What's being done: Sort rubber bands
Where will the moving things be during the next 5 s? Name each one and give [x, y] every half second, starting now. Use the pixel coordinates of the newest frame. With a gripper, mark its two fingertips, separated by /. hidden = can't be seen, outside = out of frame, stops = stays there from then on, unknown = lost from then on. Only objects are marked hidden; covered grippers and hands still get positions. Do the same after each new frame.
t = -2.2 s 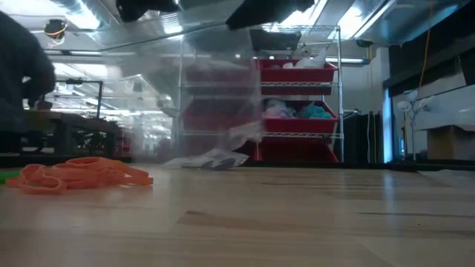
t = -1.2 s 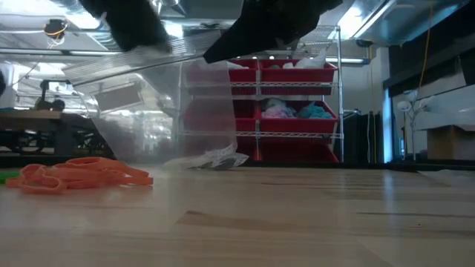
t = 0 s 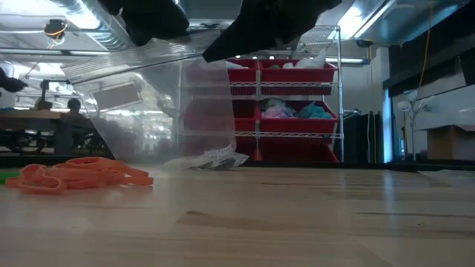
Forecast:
clear plastic zip bag: [160, 97] [158, 96] [160, 99] [151, 85] [142, 71] [143, 69] [157, 83] [193, 126] [207, 157] [212, 173] [212, 172]
robot's left gripper: [188, 40]/[186, 29] [189, 42]/[186, 31] [190, 58]/[188, 50] [180, 51]/[178, 43] [162, 37]/[157, 26] [148, 39]/[141, 30] [161, 59]/[153, 47] [173, 48]/[163, 36] [198, 87]/[190, 80] [218, 134]/[209, 128] [222, 167]/[215, 167]
robot's right gripper: [206, 60]/[206, 60] [204, 58]/[204, 58] [204, 58]/[204, 58] [204, 58]/[204, 58] [202, 53]/[202, 53] [220, 42]/[220, 42] [224, 39]/[224, 39] [237, 86]/[237, 86] [231, 96]/[237, 101] [254, 106]/[262, 114] [278, 119]/[285, 120]

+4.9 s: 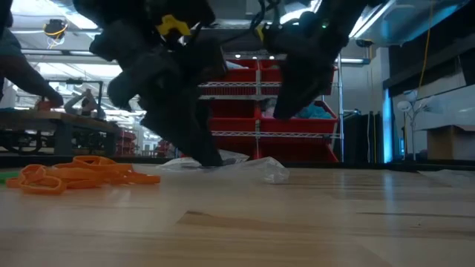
clear plastic zip bag: [212, 173] [211, 171] [217, 167] [214, 45] hidden hidden hidden hidden hidden hidden hidden
robot's left gripper: [220, 166]/[212, 166] [218, 183]/[212, 186] [212, 193]/[212, 193] [227, 39]/[227, 39] outside outside outside outside outside outside outside
robot's right gripper: [276, 119]/[283, 121] [277, 117]/[284, 118] [276, 116]/[283, 117] [295, 38]/[298, 47] outside outside outside outside outside outside outside

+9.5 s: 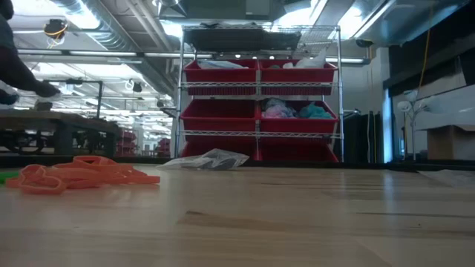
clear plastic zip bag: hidden hidden hidden hidden hidden hidden hidden hidden [184, 3] [194, 6] hidden

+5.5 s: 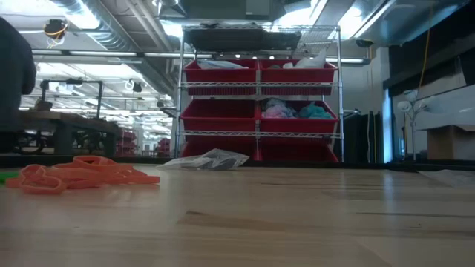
clear plastic zip bag: hidden [176, 5] [181, 24] [193, 54] [190, 95] [186, 145] [191, 156] [191, 157] [191, 158] [192, 150] [196, 118]
robot's left gripper: outside outside [170, 15]/[170, 15] [169, 20]/[169, 20] [168, 78]/[168, 78] [162, 123]/[162, 123] [163, 142]/[163, 142] [163, 142]/[163, 142] [163, 142]/[163, 142] [164, 139]/[164, 139] [161, 69]/[161, 69]
robot's right gripper: outside outside outside outside [209, 58]/[215, 60] [182, 129]/[188, 127] [181, 156]/[186, 153] [182, 166]/[189, 163] [184, 182]/[188, 179] [186, 186]/[186, 186] [184, 106]/[184, 106]

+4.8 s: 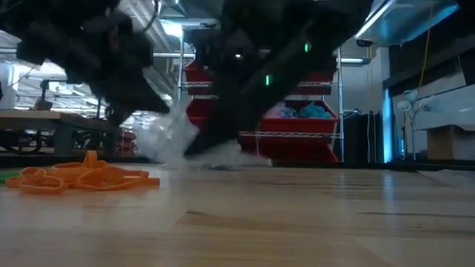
clear plastic zip bag: [194, 141] [197, 92] [198, 56] [193, 40] [190, 35] [189, 34] [189, 34] [188, 34] [175, 39] [167, 31] [160, 21]
robot's left gripper: [167, 111]/[167, 111] [146, 52]/[146, 52] [134, 89]/[131, 76] [163, 57]/[158, 40] [170, 36]/[165, 19] [169, 33]/[164, 17] [169, 41]/[161, 21] [168, 31]/[164, 21] [158, 25]/[158, 25] [148, 29]/[148, 29] outside
robot's right gripper: [186, 153]/[186, 153] [186, 65]/[186, 65] [191, 60]/[191, 60] [171, 35]/[171, 35] [167, 20]/[167, 20] [165, 22]/[165, 22] [165, 22]/[165, 22] [165, 18]/[165, 18] [170, 30]/[170, 30] [180, 33]/[180, 33] outside

